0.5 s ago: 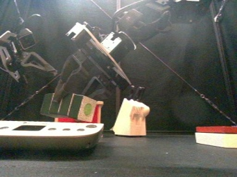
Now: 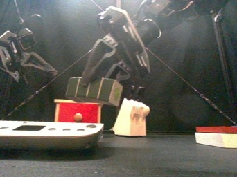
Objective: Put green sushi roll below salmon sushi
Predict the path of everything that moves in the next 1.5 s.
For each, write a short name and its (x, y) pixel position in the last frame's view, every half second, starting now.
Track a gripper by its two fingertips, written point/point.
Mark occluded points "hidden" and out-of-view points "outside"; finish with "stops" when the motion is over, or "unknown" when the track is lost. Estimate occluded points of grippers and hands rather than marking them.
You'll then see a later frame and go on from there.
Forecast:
green sushi roll: (94, 91) (148, 86) (202, 110) (214, 125)
right gripper: (84, 86)/(101, 89) (141, 81)/(145, 84) (197, 107)/(189, 106) (217, 123)/(204, 120)

